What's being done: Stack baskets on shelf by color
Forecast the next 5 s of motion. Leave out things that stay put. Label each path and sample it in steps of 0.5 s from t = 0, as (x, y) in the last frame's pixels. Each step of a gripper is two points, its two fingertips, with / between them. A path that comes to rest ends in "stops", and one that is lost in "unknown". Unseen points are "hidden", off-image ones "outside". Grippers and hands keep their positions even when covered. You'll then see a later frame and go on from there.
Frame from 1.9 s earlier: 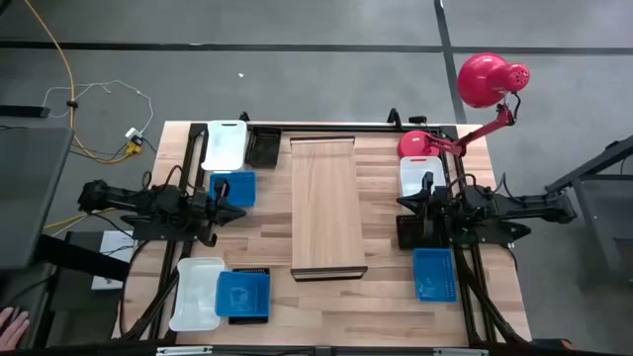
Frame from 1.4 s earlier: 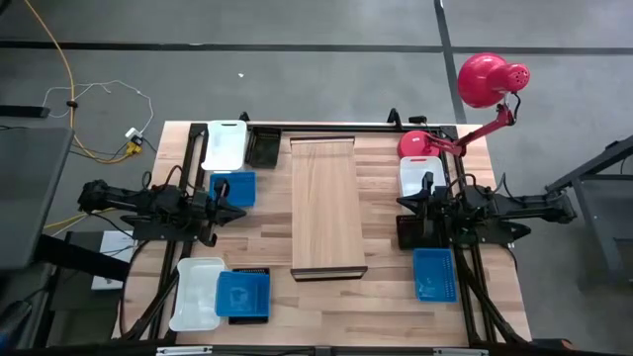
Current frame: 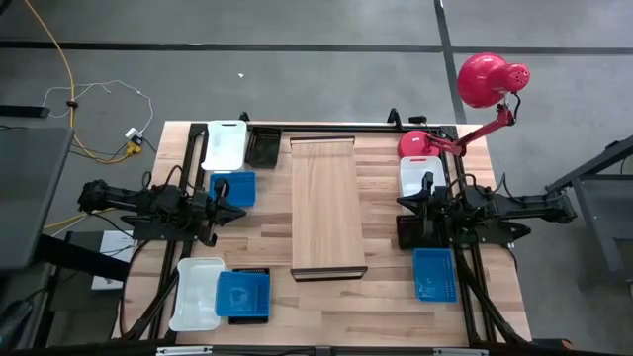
robot's right gripper: (396, 201)/(396, 201) (396, 201)/(396, 201) (396, 201)/(396, 201) (396, 201)/(396, 201) (396, 201)/(396, 201) (396, 201)/(396, 201) (405, 190)/(405, 190) (394, 204)/(396, 196) (407, 220)/(414, 209) (406, 216)/(414, 206) (407, 212)/(414, 206)

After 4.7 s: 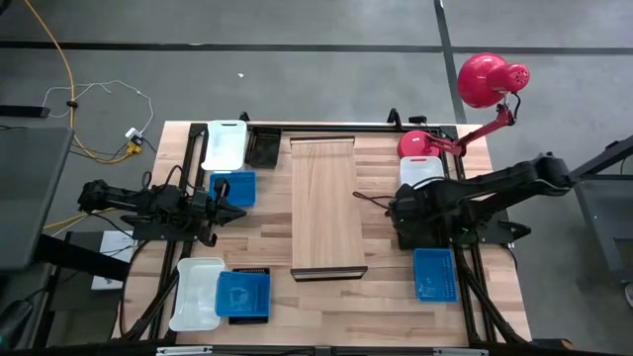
white plastic basket: (423, 183) (425, 183) (418, 177) (382, 177) (344, 199) (333, 226) (329, 241) (332, 237) stops
robot's right gripper: (407, 216)/(415, 207) (410, 209)/(412, 207) (405, 207)/(405, 207) (382, 202)/(382, 202) (354, 252)/(354, 252) (357, 266)/(357, 266) (361, 273)/(361, 273) (359, 269)/(359, 269) (360, 272)/(356, 263) (343, 266)/(340, 258) (308, 190)/(308, 190)

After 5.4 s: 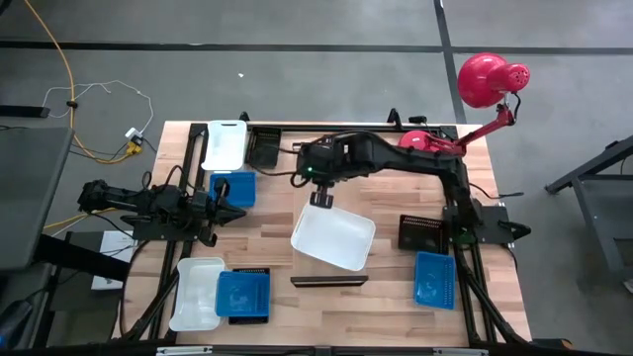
white plastic basket: (333, 235) (334, 237) (335, 241) (337, 245) (338, 247) (338, 247) (338, 247) (336, 247) (333, 247) stops
robot's left gripper: (246, 214)/(246, 214) (246, 214)/(246, 215) (246, 214)/(246, 214) (246, 214)/(246, 214) (246, 214)/(246, 214) (246, 215)/(246, 215) (246, 214)/(246, 215) (246, 214)/(246, 215) (246, 214)/(246, 215) (246, 214)/(246, 215) (239, 199)/(239, 199)
robot's right gripper: (316, 178)/(316, 178) (315, 190)/(315, 190) (311, 202)/(311, 202) (307, 216)/(307, 216) (338, 201)/(338, 201) (397, 223)/(397, 223) (384, 248)/(384, 248) (372, 253)/(372, 253) (373, 253)/(373, 253) (395, 249)/(395, 249) (380, 234)/(380, 234)

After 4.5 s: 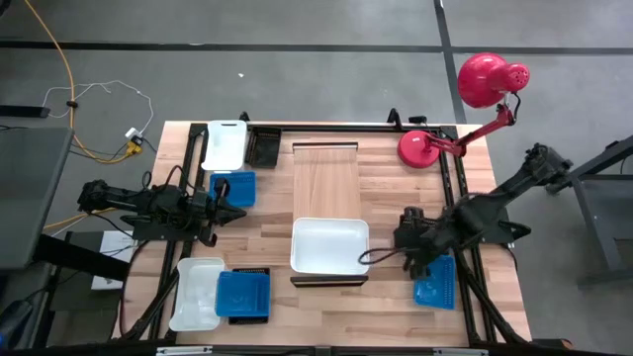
white plastic basket: (225, 145) (225, 145) (225, 145) (225, 145) (225, 145) (225, 145) (223, 145) (218, 141) (214, 132) (235, 121) (284, 139)
robot's left gripper: (246, 215)/(246, 215) (237, 196)/(237, 196) (244, 171)/(249, 182) (228, 162)/(237, 173) (231, 158)/(240, 168) (234, 161)/(242, 171) (235, 164)/(239, 169) (237, 165)/(237, 166) (235, 157)/(235, 157) (250, 151)/(250, 151) (279, 184)/(279, 184)
robot's right gripper: (395, 248)/(395, 248) (380, 233)/(380, 233) (374, 222)/(374, 222) (374, 222)/(374, 222) (374, 223)/(374, 223) (374, 223)/(374, 223) (374, 222)/(374, 222) (374, 222)/(374, 222) (374, 222)/(374, 222) (374, 222)/(374, 222) (378, 198)/(378, 198)

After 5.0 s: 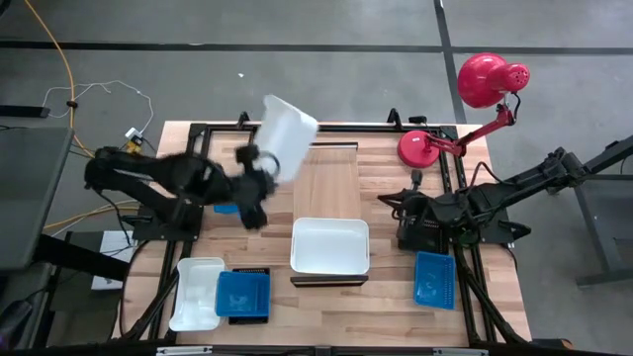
white plastic basket: (284, 139) (330, 215) (326, 228) (323, 236) stops
robot's left gripper: (279, 184)/(279, 184) (301, 256)/(301, 256) (297, 268)/(297, 268) (287, 264)/(287, 264) (289, 261)/(288, 261) (295, 256)/(288, 262) (280, 245)/(275, 255) (273, 227)/(273, 227) (283, 203)/(283, 203) (296, 201)/(296, 201) (301, 209)/(301, 209)
robot's right gripper: (378, 198)/(378, 198) (379, 197)/(379, 197) (380, 199)/(380, 199) (380, 199)/(380, 199) (381, 199)/(381, 199) (381, 199)/(381, 199) (379, 200)/(379, 200) (376, 210)/(376, 210) (363, 221)/(363, 221) stops

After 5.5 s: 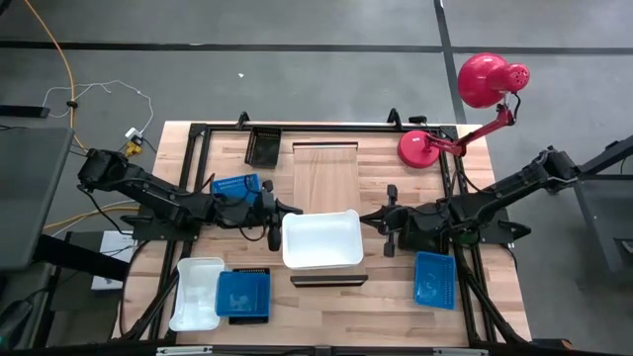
robot's left gripper: (303, 213)/(303, 213) (303, 215)/(303, 215) (307, 216)/(307, 216) (308, 212)/(308, 212) (290, 194)/(290, 194) (286, 195)/(286, 195) (277, 183)/(277, 183) (286, 167)/(286, 167) (293, 158)/(293, 158) (288, 146)/(288, 146) (271, 174)/(271, 174)
robot's right gripper: (358, 220)/(358, 220) (358, 229)/(358, 229) (358, 226)/(358, 226) (358, 226)/(358, 226) (358, 228)/(358, 228) (359, 233)/(359, 233) (362, 236)/(362, 236) (360, 228)/(360, 228) (360, 228)/(360, 228) (362, 227)/(362, 227) (381, 229)/(381, 229)

